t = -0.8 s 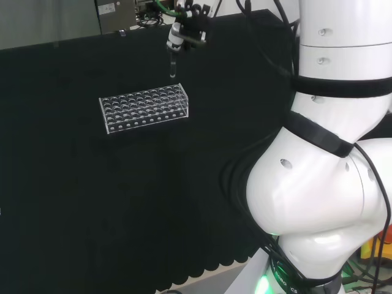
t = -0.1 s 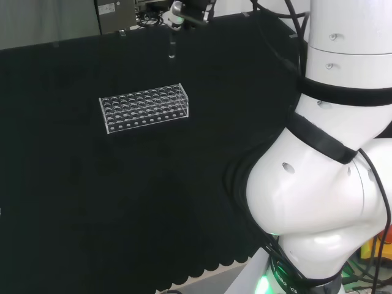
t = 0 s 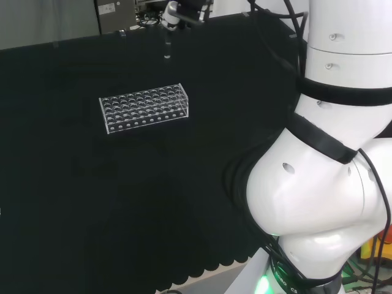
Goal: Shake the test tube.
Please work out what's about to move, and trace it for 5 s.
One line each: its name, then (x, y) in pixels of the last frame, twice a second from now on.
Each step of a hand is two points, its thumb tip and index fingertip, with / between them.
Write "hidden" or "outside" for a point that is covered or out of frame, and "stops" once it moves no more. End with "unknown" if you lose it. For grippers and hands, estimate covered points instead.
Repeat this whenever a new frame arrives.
clear test tube: (168, 42) (140, 45) (128, 46) (184, 44) (221, 37) (179, 42) (117, 47) (138, 50) (201, 43) (221, 37) (174, 47)
five-fingered robot hand: (166, 29)/(172, 29) (139, 31)/(145, 31) (128, 33)/(134, 33) (182, 30)/(188, 30) (218, 24)/(224, 23) (178, 28)/(184, 28) (116, 32)/(122, 32) (135, 35)/(141, 35) (198, 29)/(205, 29) (219, 23)/(224, 22) (173, 31)/(179, 31)

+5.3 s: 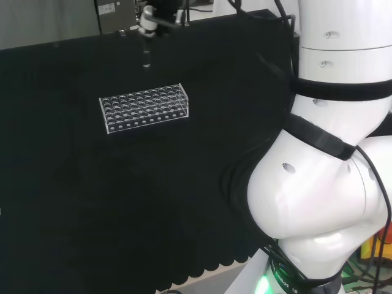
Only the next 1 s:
clear test tube: (146, 52) (134, 54) (171, 50)
five-fingered robot hand: (145, 36)/(151, 36) (132, 38)/(138, 38) (170, 34)/(176, 34)

